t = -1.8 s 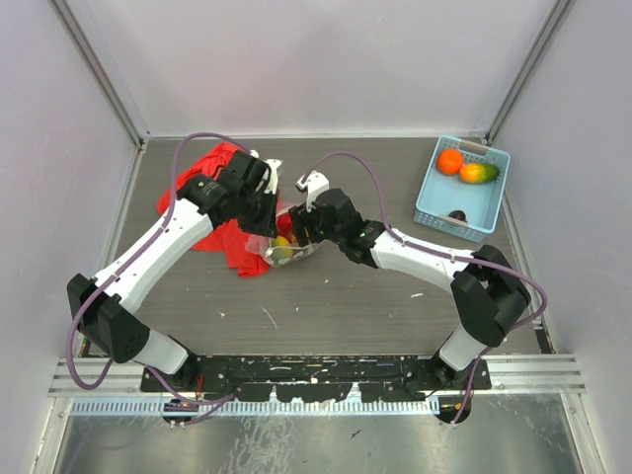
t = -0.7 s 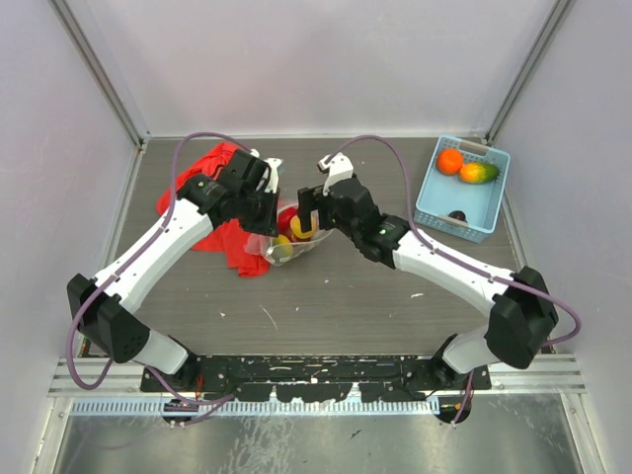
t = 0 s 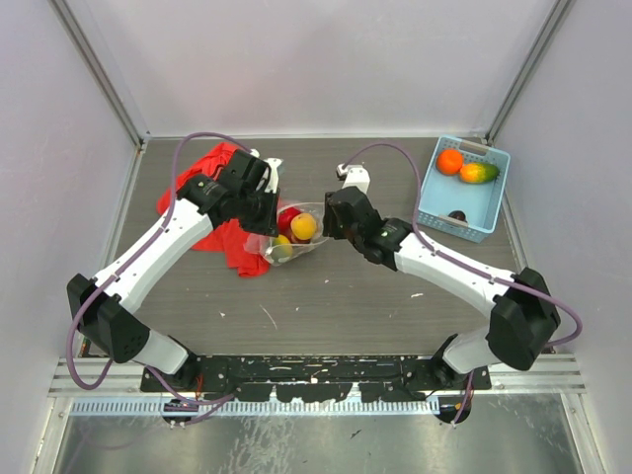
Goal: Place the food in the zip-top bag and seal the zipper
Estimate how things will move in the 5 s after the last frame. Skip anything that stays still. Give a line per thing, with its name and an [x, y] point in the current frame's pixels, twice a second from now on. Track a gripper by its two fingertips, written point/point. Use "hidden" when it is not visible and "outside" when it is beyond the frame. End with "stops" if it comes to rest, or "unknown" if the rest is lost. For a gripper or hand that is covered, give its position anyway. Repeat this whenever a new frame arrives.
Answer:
clear dotted zip-top bag: [289, 234] [294, 230] [298, 227] [299, 227] [300, 227] [300, 229] [300, 230] stops
round yellow fruit: [303, 226] [304, 218] [300, 212] [294, 216] [289, 220] stops
green-yellow mango: [280, 248] [287, 248] [292, 249] [293, 248] [293, 247] [291, 248] stops
bright red fruit: [289, 219] [299, 220] [307, 219] stops
robot's right gripper: [325, 220]/[339, 219] [328, 215]/[329, 215] [334, 210]/[335, 210] [337, 206]/[338, 206] [337, 204]/[341, 204] [357, 183]/[379, 183] [416, 159]/[448, 171] [454, 164]/[480, 184] [471, 169]/[489, 192] [472, 164]/[483, 188] [469, 174]/[476, 192]

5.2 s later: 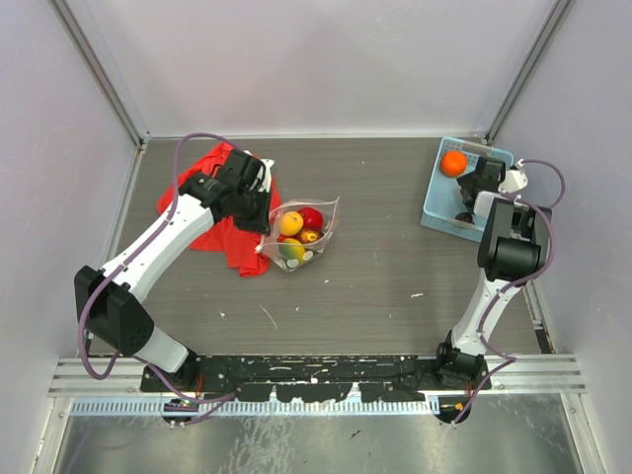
green-orange papaya: hidden [473, 179] [445, 175] [400, 189] [356, 206] [319, 234] [313, 231] [313, 225] [315, 224] stops
robot's left gripper: [268, 232]/[269, 232] [270, 233]/[270, 233] [272, 234]/[272, 234] [273, 234]/[273, 234] [275, 234]/[275, 234] [276, 234]/[276, 234] [278, 234]/[279, 234] [285, 238]/[285, 238] stops
robot's right gripper: [466, 183]/[475, 200] [470, 170]/[483, 187] [432, 172]/[450, 185] [385, 199]/[404, 207] [345, 215]/[363, 220] [312, 243]/[329, 247] [303, 237]/[322, 246] [302, 225]/[320, 237] [306, 221]/[323, 234] [303, 216]/[329, 236] [312, 217]/[343, 229]

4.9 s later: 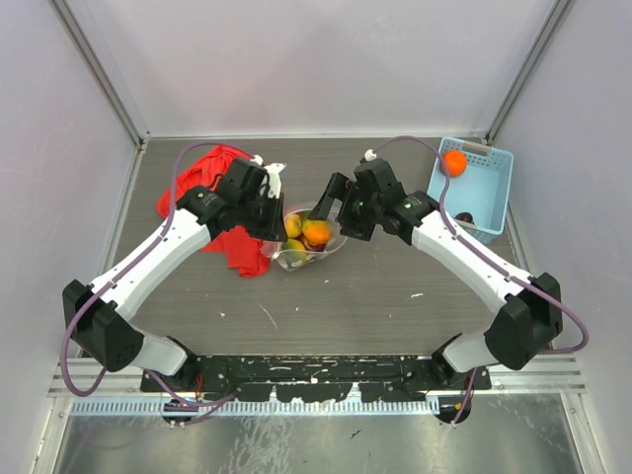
round orange: [453, 163] hidden hidden hidden [453, 163] [453, 164] [453, 166] [452, 168] [456, 164] [437, 174] [394, 187]
robot's right gripper: [310, 217]/[340, 231] [347, 205]/[382, 210] [387, 187]/[423, 195] [423, 172]/[457, 185] [454, 164]/[479, 183] [450, 159]/[470, 179] [443, 158]/[457, 175] [444, 162]/[458, 178] [449, 162]/[467, 177] [427, 173]/[449, 185] [380, 191]/[405, 195]

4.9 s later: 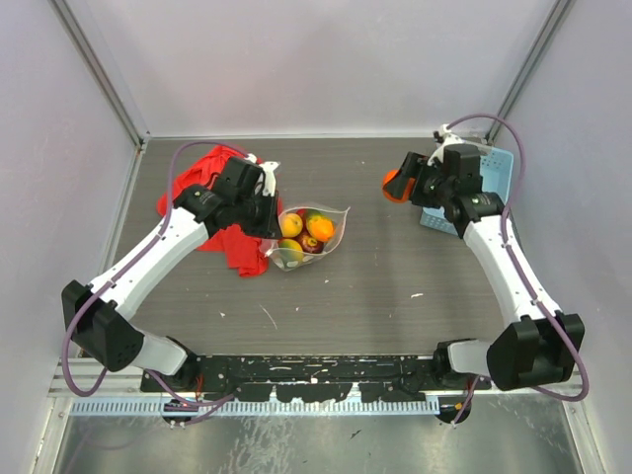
round orange: [398, 186] [363, 200] [327, 215] [304, 224] [301, 224] [298, 228] [297, 228] [297, 228] [298, 228] [305, 228] [298, 233]
green-yellow mango: [290, 252] [290, 252] [290, 252] [290, 252] [290, 252] [291, 253] [291, 253] [291, 253] [292, 253] [306, 258] [299, 263]
robot's right gripper: [387, 187]/[411, 193] [351, 200]/[377, 199] [311, 222]/[335, 213] [296, 232]/[319, 222] [292, 231]/[316, 222] [287, 228]/[316, 218] [301, 225]/[330, 216] [330, 230]/[352, 228] [339, 233]/[340, 233] [344, 213]/[345, 213] [342, 218]/[348, 217]

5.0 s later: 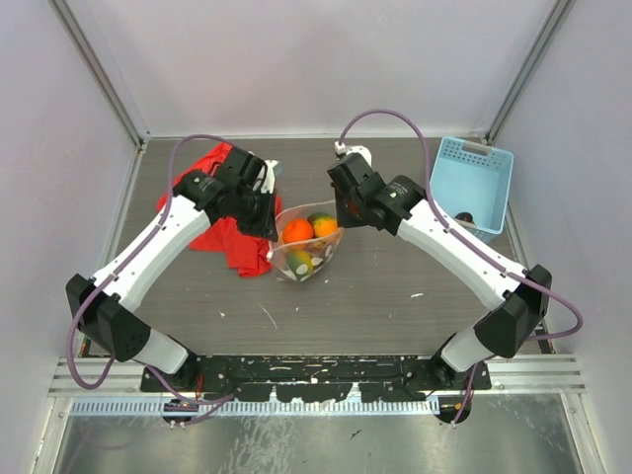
green-orange papaya: [323, 225] [325, 232] [326, 234] stops
small dark fruit: [464, 219] [464, 219] [464, 219] [464, 219] [464, 219] [462, 217] [457, 214] [462, 197] [414, 203] [361, 212] [326, 235]
robot's right gripper: [342, 218]/[348, 217] [353, 198]/[376, 196] [412, 187]/[445, 194] [448, 194]/[479, 208] [448, 213]/[477, 226] [444, 221]/[469, 231] [447, 221]/[463, 227] [452, 197]/[469, 204] [404, 187]/[422, 190] [351, 200]/[369, 198] [311, 231]/[328, 222]

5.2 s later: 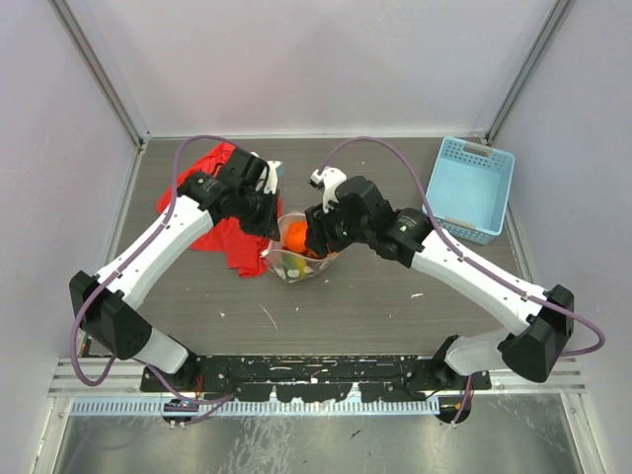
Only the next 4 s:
clear dotted zip-top bag: [304, 246] [303, 247] [302, 247] [302, 244] [303, 237] [307, 234] [316, 234] stops
green-orange papaya: [328, 237] [325, 239] [324, 240] hidden hidden [337, 238] [343, 241] [348, 244] [350, 246]
round orange: [299, 236] [299, 236] [299, 236] [298, 234] [297, 231] [301, 229] [316, 225] [322, 223] [323, 225]
small dark fruit: [315, 248] [315, 254] hidden hidden hidden hidden [330, 252] stops
green-yellow mango: [293, 266] [293, 266] [293, 266] [292, 263] [290, 257] [294, 253] [300, 251] stops
robot's left gripper: [278, 237]/[279, 237] [279, 237]/[279, 238] [279, 238]/[279, 238] [280, 236]/[281, 236] [244, 225]/[271, 227] [251, 233]/[277, 237] [271, 231]/[289, 239] [285, 221]/[299, 231] [297, 229]/[298, 230]
robot's right gripper: [307, 243]/[323, 233] [302, 257]/[325, 242] [294, 272]/[312, 255] [302, 259]/[302, 259] [300, 242]/[300, 242] [307, 238]/[307, 237] [318, 234]/[319, 234] [319, 236]/[320, 236] [322, 240]/[322, 240]

